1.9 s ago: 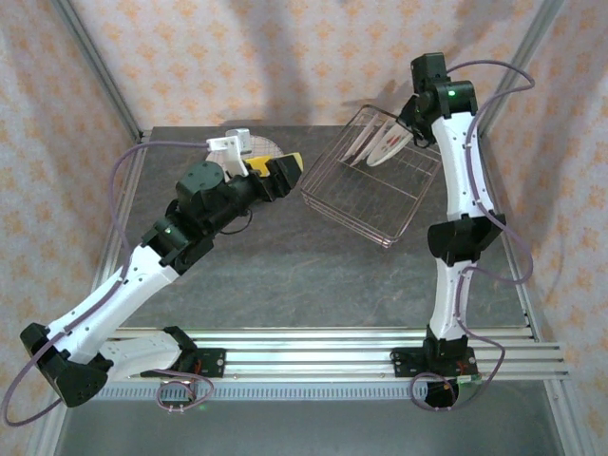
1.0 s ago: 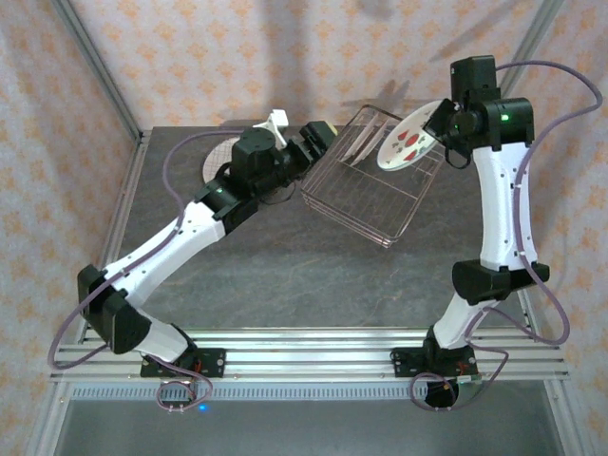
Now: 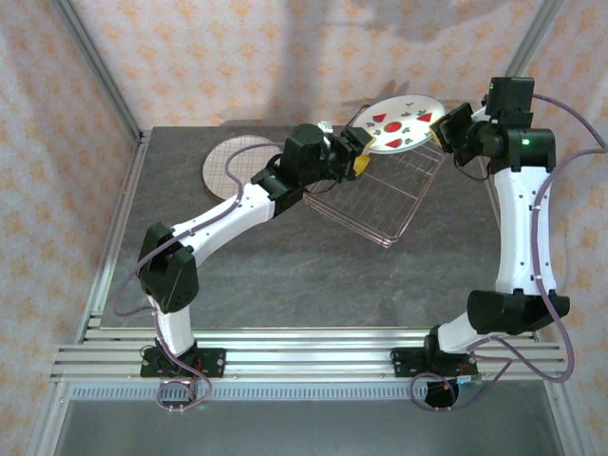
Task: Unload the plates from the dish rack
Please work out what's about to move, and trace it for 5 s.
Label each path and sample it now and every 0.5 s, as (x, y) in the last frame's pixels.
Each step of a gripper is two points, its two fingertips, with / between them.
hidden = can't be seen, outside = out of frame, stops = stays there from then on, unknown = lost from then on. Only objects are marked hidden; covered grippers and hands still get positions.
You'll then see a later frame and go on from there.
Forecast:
white watermelon-pattern plate: (398, 124) (395, 123) (395, 123) (376, 125) (316, 137) (282, 187) (275, 235) (276, 249) (278, 250) stops
robot's left gripper: (368, 155)/(373, 138) (370, 149)/(372, 144) (370, 147)/(371, 145) (352, 145)/(352, 142) (294, 154)/(295, 152) (256, 206)/(256, 204) (251, 253)/(252, 251) (252, 264)/(254, 263) (256, 263)/(257, 261) stops
robot's right gripper: (434, 130)/(434, 130) (430, 135)/(430, 136) (430, 135)/(432, 138) (432, 117)/(443, 136) (384, 123)/(404, 129) (345, 164)/(364, 151) (345, 181)/(363, 163) (343, 185)/(360, 166) (341, 188)/(358, 170) stops

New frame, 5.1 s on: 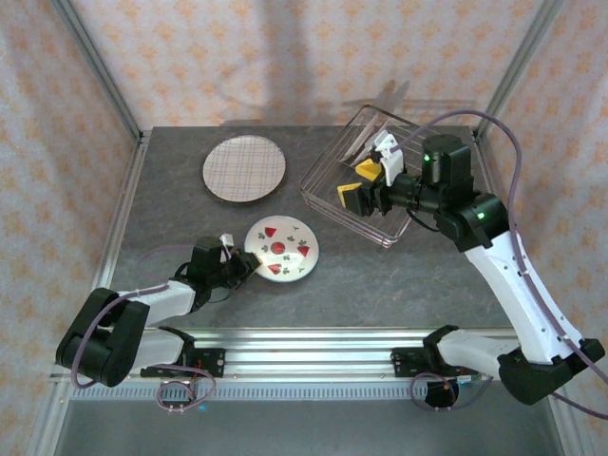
robot's left gripper: (259, 263)/(261, 261) (255, 269)/(260, 264) (250, 270)/(259, 261) (225, 253)/(246, 238) (231, 182)/(253, 167) (255, 138)/(276, 134) stops
robot's right gripper: (340, 189)/(356, 171) (338, 190)/(354, 171) (338, 188)/(356, 170) (364, 129)/(388, 129) (385, 125)/(402, 132) (377, 136)/(389, 142) (377, 134)/(387, 140) (380, 118)/(393, 127) (374, 129)/(383, 135) (374, 132)/(380, 136) (379, 133)/(380, 134)

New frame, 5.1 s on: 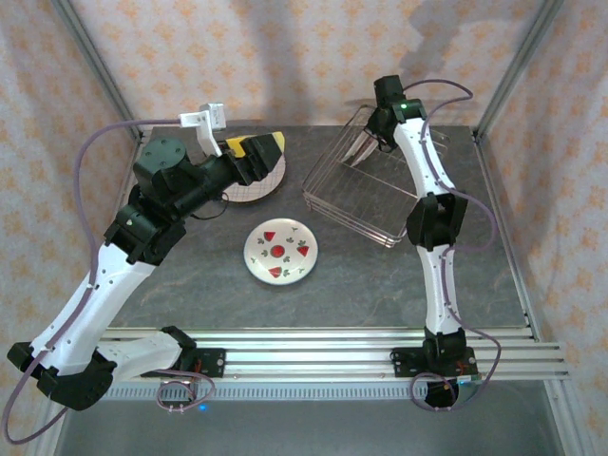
orange sunburst plate: (371, 144) (371, 145) (375, 138) (389, 130) (412, 127) (424, 128) (416, 129) (404, 127) (393, 132) (345, 177) (297, 223)
robot's left gripper: (257, 137)/(280, 135) (256, 139)/(278, 136) (256, 140)/(277, 137) (257, 138)/(278, 134) (271, 135)/(289, 128) (322, 150)/(337, 135) (369, 154)/(378, 140) (375, 146)/(378, 141) (372, 139)/(372, 139) (297, 146)/(297, 146) (256, 231)/(257, 230)
robot's right gripper: (379, 134)/(380, 135) (380, 133)/(381, 134) (387, 131)/(387, 132) (409, 124)/(409, 124) (438, 125)/(438, 125) (454, 130)/(454, 130) (444, 132)/(444, 132) (434, 136)/(434, 136) (424, 129)/(436, 143) (387, 123)/(410, 132) (334, 170)/(352, 161)

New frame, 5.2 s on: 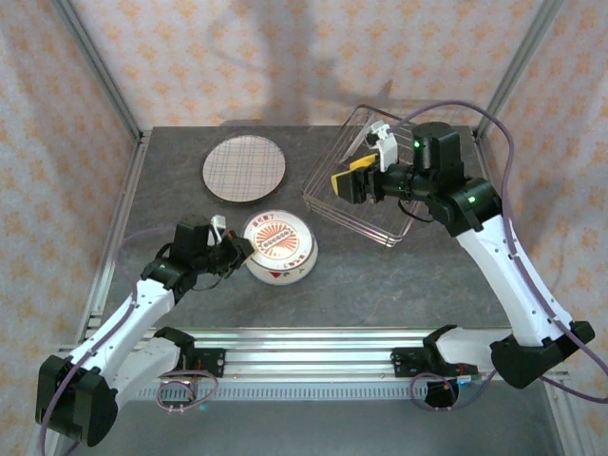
robot's left gripper: (255, 249)/(255, 248) (256, 255)/(257, 254) (258, 254)/(258, 254) (259, 256)/(260, 256) (257, 261)/(261, 257) (253, 263)/(259, 258) (249, 265)/(257, 260) (241, 266)/(253, 259) (234, 212)/(254, 203) (222, 177)/(243, 169) (217, 175)/(238, 167)
robot's right gripper: (334, 179)/(351, 168) (332, 186)/(349, 174) (332, 188)/(348, 176) (330, 190)/(347, 177) (329, 190)/(346, 177) (329, 189)/(345, 177) (331, 185)/(350, 175) (350, 153)/(375, 153) (361, 125)/(382, 132) (354, 131)/(371, 137) (358, 130)/(367, 134)

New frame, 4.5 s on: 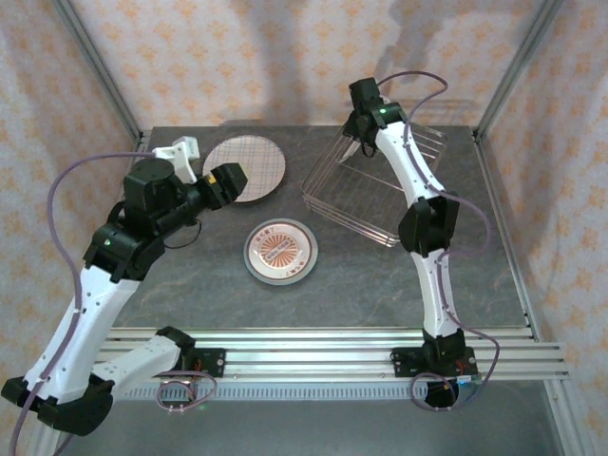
white plate with green lettered rim: (359, 139) (359, 139) (359, 139) (361, 138) (363, 136) (366, 134) (374, 132) (395, 123) (405, 127) (397, 136) (391, 133)
robot's left gripper: (222, 177)/(243, 169) (217, 175)/(238, 167) (219, 175)/(240, 167) (220, 176)/(241, 168) (222, 177)/(242, 169) (223, 176)/(243, 167) (230, 169)/(248, 159) (295, 173)/(311, 158) (350, 164)/(362, 146) (363, 154)/(369, 141) (365, 149)/(367, 144)
robot's right gripper: (354, 131)/(371, 137) (358, 130)/(367, 134) (361, 128)/(365, 130) (364, 127)/(364, 127) (367, 124)/(367, 124) (379, 124)/(379, 124) (397, 124)/(397, 124) (425, 116)/(425, 116) (440, 126)/(440, 126) (432, 136)/(432, 136) (426, 138)/(426, 138)

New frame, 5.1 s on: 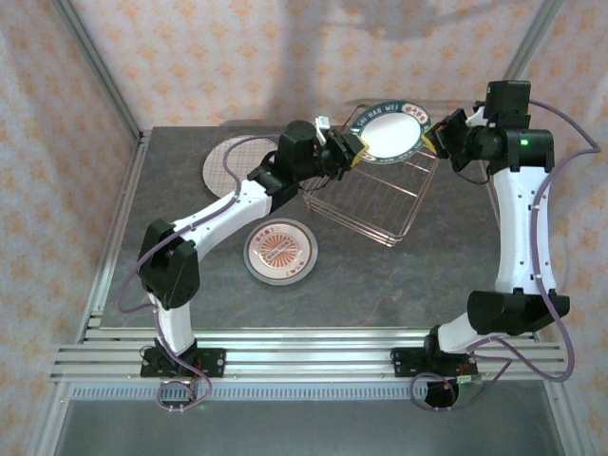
white plate with green lettered rim: (390, 132) (384, 135) (344, 135) (297, 189) (282, 237) (279, 250) stops
robot's left gripper: (365, 147)/(366, 145) (361, 147)/(361, 146) (313, 146)/(313, 145) (271, 200)/(271, 199) (259, 248)/(260, 247) (257, 257)/(257, 256) (258, 254)/(259, 254) (258, 256)/(259, 255) (259, 257)/(260, 255) (256, 260)/(262, 253) (254, 261)/(264, 254)
robot's right gripper: (426, 138)/(426, 138) (422, 134)/(430, 148) (419, 135)/(434, 149) (381, 165)/(400, 163) (350, 205)/(367, 188) (345, 213)/(362, 192) (343, 214)/(360, 194) (341, 214)/(358, 194) stops

